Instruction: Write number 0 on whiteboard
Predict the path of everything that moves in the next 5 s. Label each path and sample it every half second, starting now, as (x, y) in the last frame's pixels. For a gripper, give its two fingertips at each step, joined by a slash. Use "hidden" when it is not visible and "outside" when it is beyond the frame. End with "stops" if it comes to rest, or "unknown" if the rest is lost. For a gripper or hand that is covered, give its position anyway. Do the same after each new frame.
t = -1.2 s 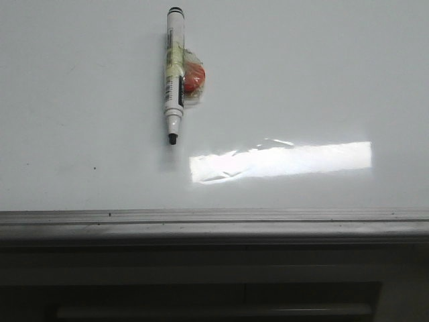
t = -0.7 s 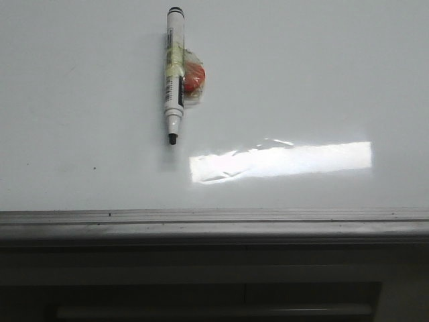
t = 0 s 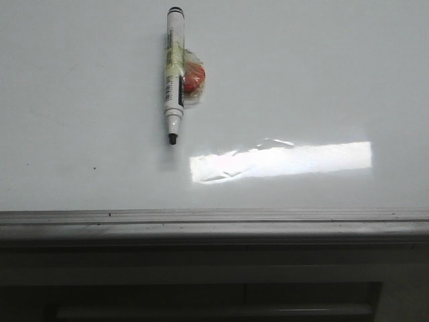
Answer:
white marker with taped red magnet: (176, 76) (176, 76) (176, 76) (176, 76) (186, 76) (200, 38) (205, 20) (208, 9) (230, 12) (295, 5) (345, 3)
left gripper: outside outside outside (112, 80)/(158, 69) (159, 119)/(191, 116) (176, 86)/(169, 115) (185, 70)/(164, 109) (193, 60)/(165, 105) (190, 65)/(161, 111) outside outside

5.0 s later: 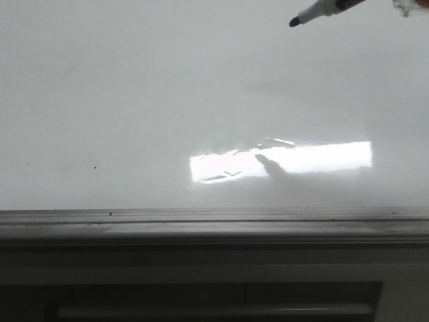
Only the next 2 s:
white marker with taped red magnet: (345, 3) (340, 13) (294, 65) (294, 124) (365, 99)
right gripper: outside outside (283, 42)/(299, 50) (281, 101)/(298, 109) (357, 72)/(372, 82)

